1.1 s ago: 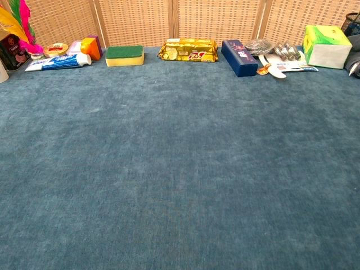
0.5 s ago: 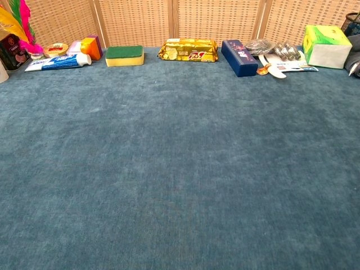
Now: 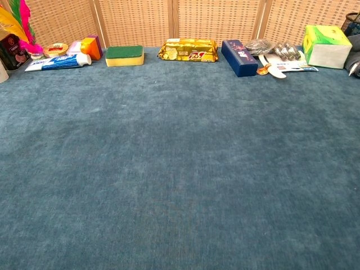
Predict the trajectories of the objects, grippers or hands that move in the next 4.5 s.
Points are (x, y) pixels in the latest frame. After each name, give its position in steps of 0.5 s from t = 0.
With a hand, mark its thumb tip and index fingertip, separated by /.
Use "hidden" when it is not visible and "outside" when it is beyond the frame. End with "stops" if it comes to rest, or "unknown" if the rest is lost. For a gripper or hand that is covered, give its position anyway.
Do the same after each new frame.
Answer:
five-fingered robot hand: outside (74, 64)/(65, 57) (147, 49)/(137, 44) (178, 28)/(166, 21) (213, 10)/(199, 3) (224, 9)/(209, 1) (229, 15)/(214, 6) (247, 16)/(232, 7) (259, 22)/(244, 13) (269, 24)/(253, 16)

